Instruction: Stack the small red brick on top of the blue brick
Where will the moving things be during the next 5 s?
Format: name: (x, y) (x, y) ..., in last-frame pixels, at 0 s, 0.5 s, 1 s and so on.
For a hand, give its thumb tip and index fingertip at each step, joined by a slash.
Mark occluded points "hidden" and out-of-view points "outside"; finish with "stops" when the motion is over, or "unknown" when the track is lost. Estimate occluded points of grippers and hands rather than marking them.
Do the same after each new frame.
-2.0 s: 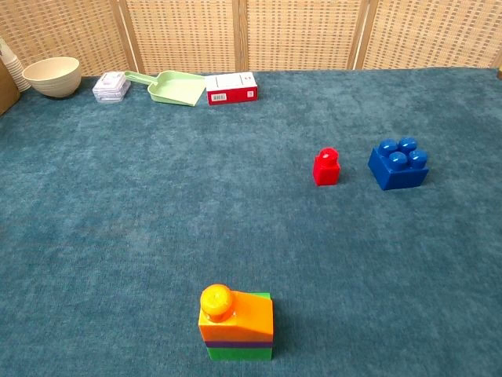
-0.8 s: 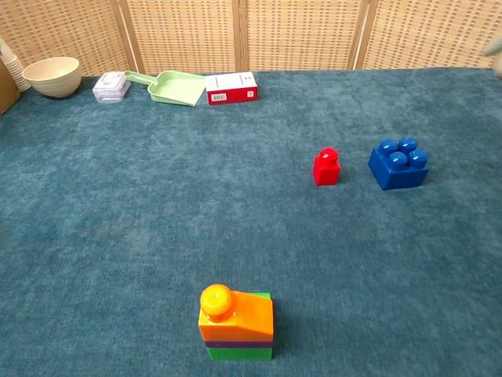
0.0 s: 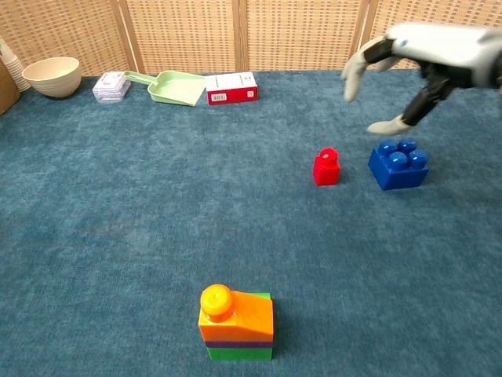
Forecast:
small red brick: (326, 167) (326, 167) (326, 167) (326, 167) (326, 167) (326, 167) (326, 169) (325, 159) (341, 134) (369, 133) (389, 130)
five-fingered robot hand: (369, 129)/(349, 100) (325, 158)/(309, 127) (322, 169)/(304, 136) (327, 177)/(307, 145) (336, 180)/(319, 155) (335, 180)/(322, 157) (334, 181)/(322, 158) (333, 172)/(320, 147) (350, 148)/(335, 121) (380, 146)/(362, 121) (400, 142)/(382, 118)

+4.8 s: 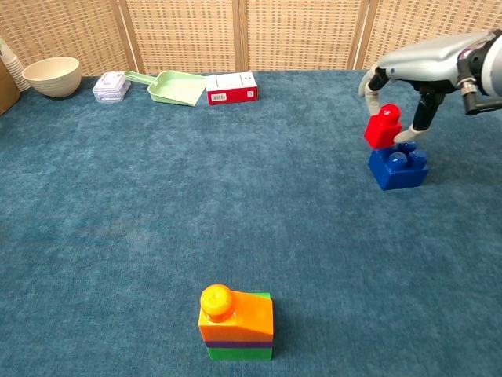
small red brick: (384, 127) (398, 134) (406, 139) (407, 143) (406, 145) (404, 148) (405, 151) (406, 152) (402, 150) stops
five-fingered robot hand: (395, 139)/(376, 115) (409, 145)/(390, 122) (417, 150)/(398, 126) (418, 154)/(399, 130) (416, 157)/(398, 133) (414, 160)/(397, 136) (415, 163)/(398, 140) (416, 164)/(398, 139) (416, 159)/(394, 132) (424, 142)/(396, 112) (474, 94)/(456, 63)

